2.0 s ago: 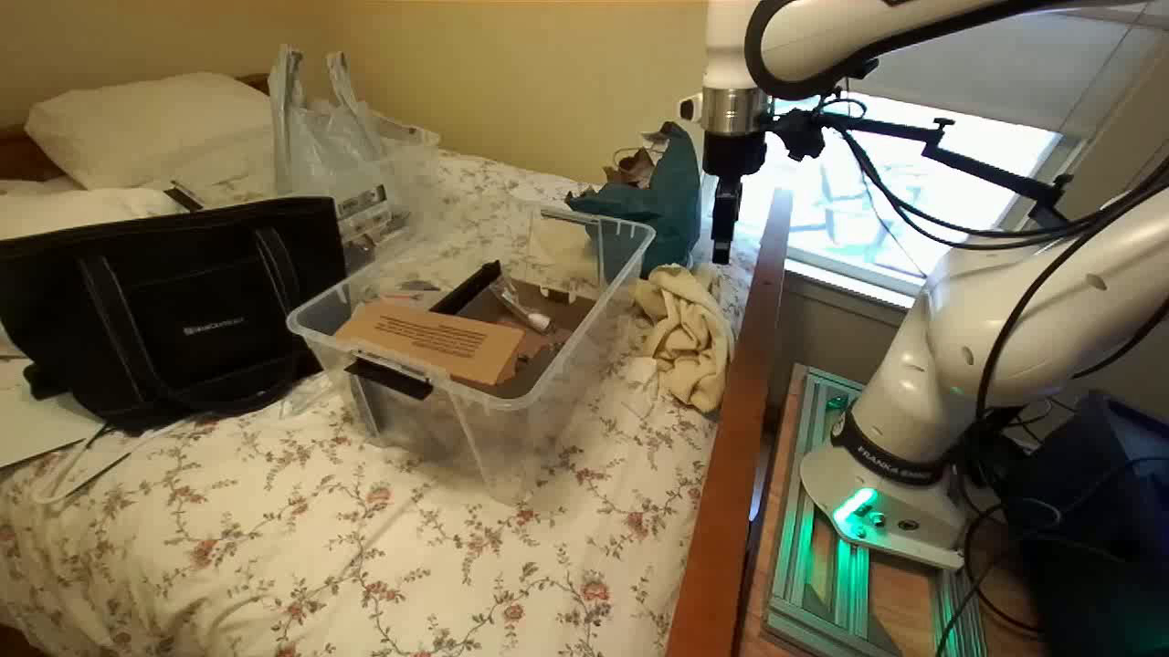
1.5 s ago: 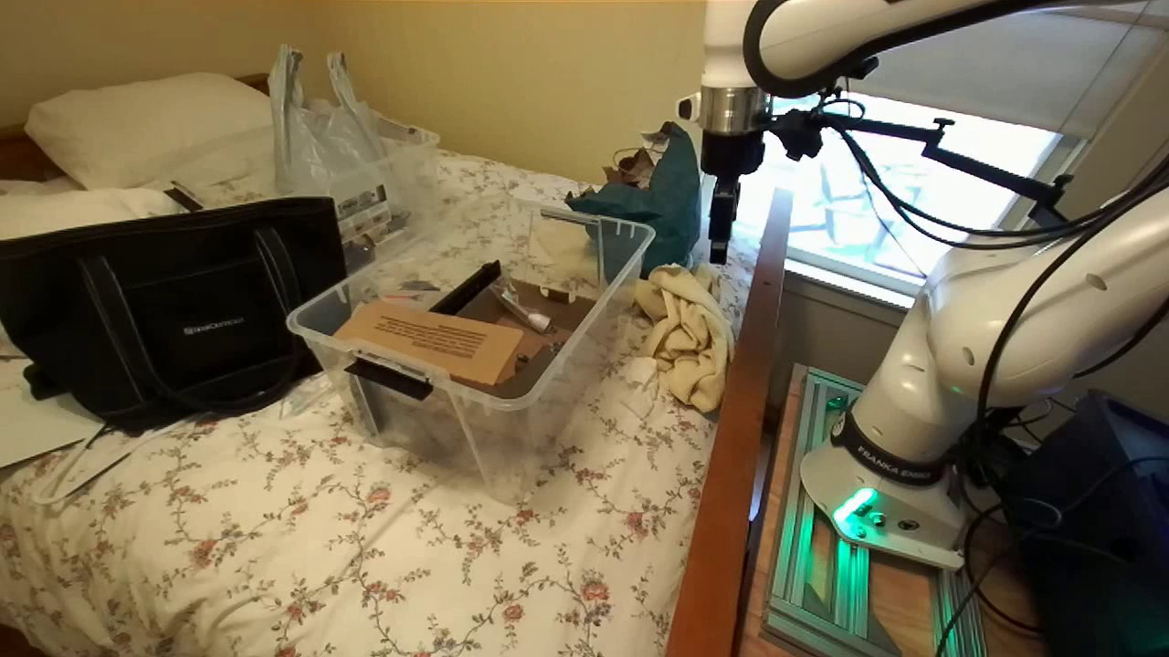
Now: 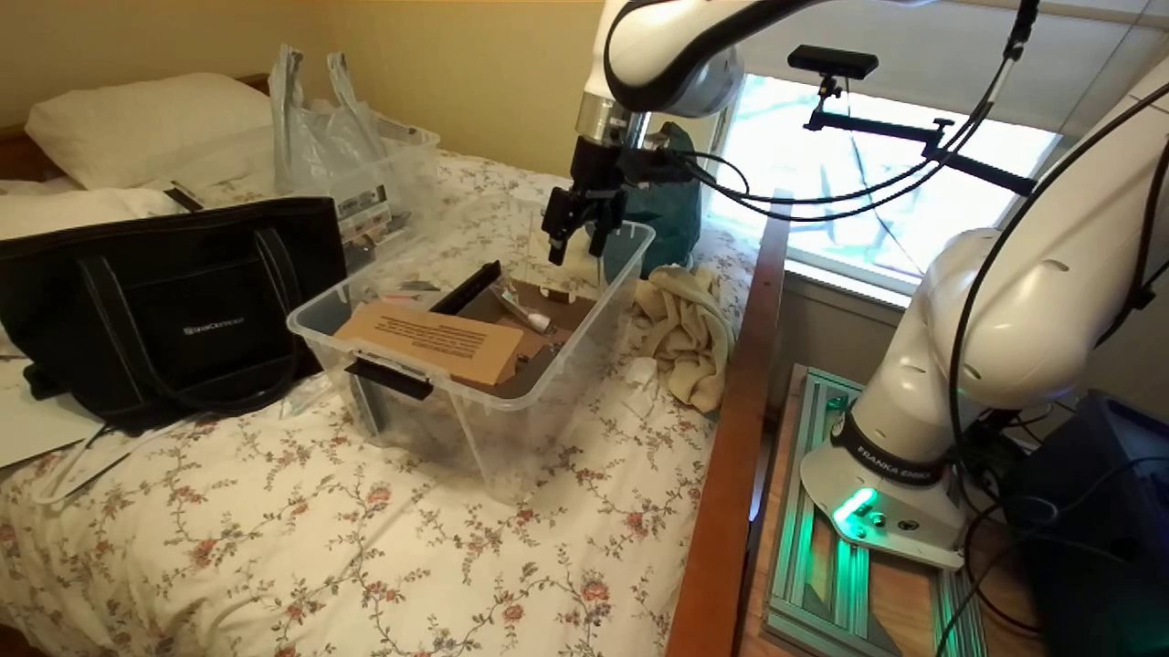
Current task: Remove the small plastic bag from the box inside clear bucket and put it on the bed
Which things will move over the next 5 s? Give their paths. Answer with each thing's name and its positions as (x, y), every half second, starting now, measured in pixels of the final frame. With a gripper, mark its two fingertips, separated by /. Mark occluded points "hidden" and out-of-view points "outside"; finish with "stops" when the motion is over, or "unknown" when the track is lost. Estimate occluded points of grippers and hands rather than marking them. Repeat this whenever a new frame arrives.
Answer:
gripper: (594, 254)/(557, 262) (586, 247)/(547, 254) (553, 244)/(511, 255) (546, 254)/(505, 270) (542, 271)/(503, 290) (539, 278)/(501, 297) (538, 283)/(501, 303) (523, 288)/(489, 312) (523, 292)/(491, 317) (536, 293)/(503, 316) (531, 302)/(508, 318)

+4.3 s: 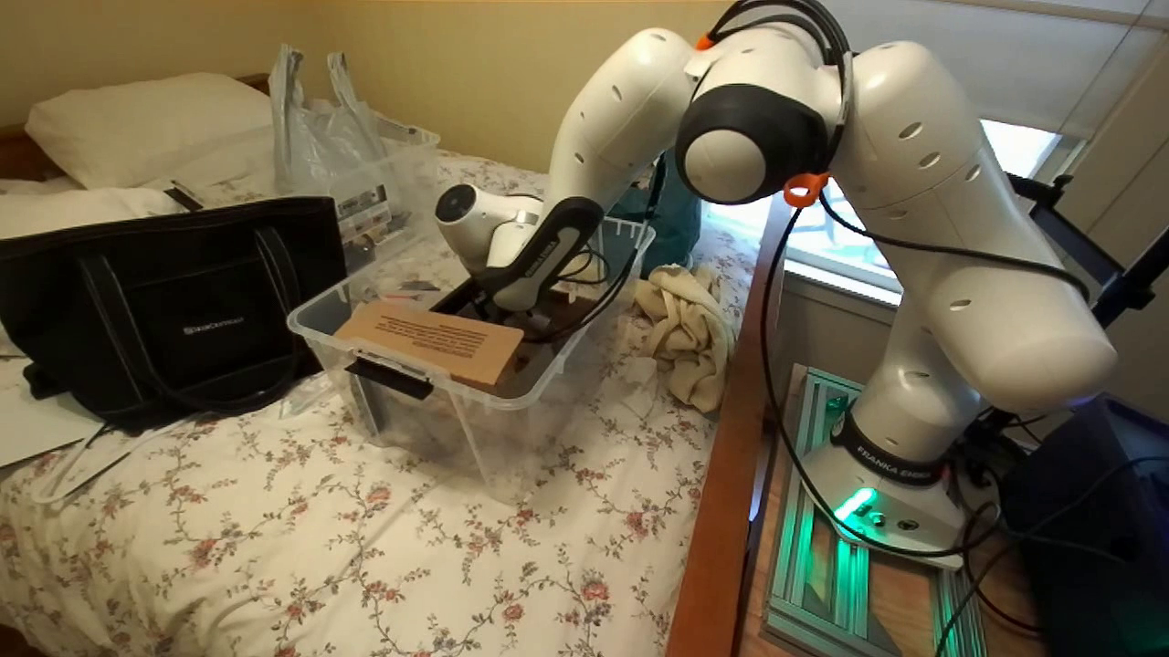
small clear plastic bag: hidden hidden hidden hidden hidden hidden (525, 287) (524, 265) (514, 248) (493, 224) (463, 185)
gripper: (533, 293)/(500, 316) (535, 298)/(506, 318) (525, 307)/(512, 315) (514, 311)/(514, 311) (507, 309)/(507, 309) (517, 299)/(517, 300) (517, 277)/(516, 277) (515, 249)/(514, 249) (515, 242)/(514, 242) (488, 216)/(488, 216) (463, 189)/(463, 189)

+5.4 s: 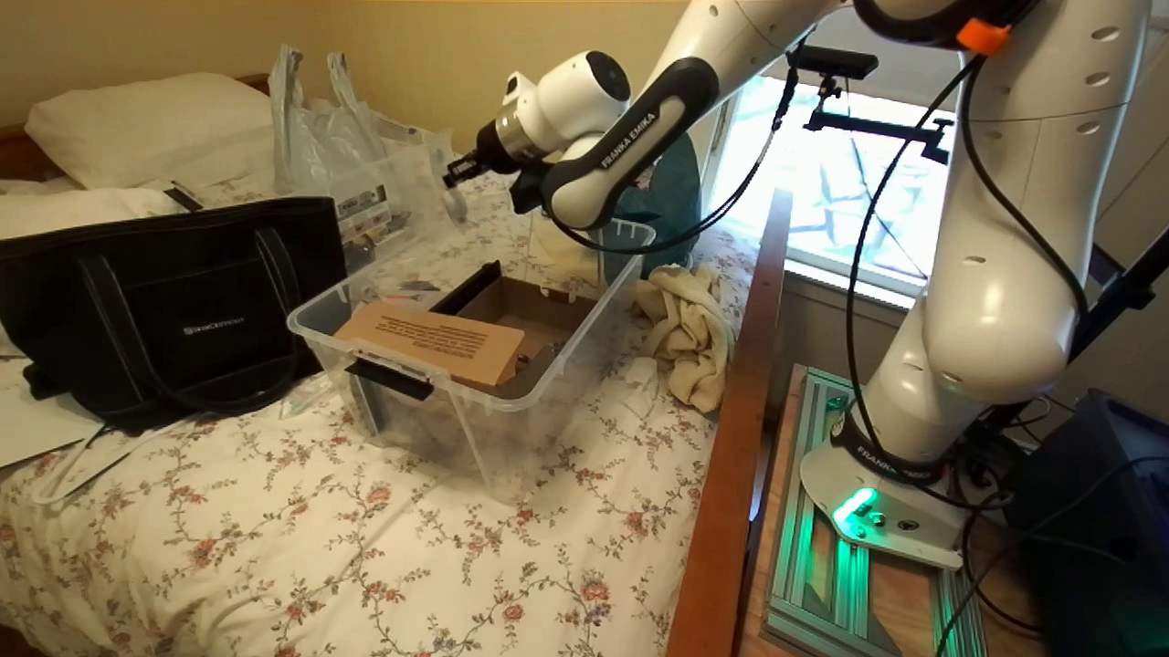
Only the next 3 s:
small clear plastic bag: (447, 181) (427, 183) (407, 190) (390, 227) (386, 282) stops
gripper: (447, 182)/(447, 183) (422, 175)/(421, 175) (404, 186)/(404, 186) (401, 191)/(386, 200) (412, 173)/(380, 191) (435, 151)/(402, 169) (466, 180)/(439, 202)

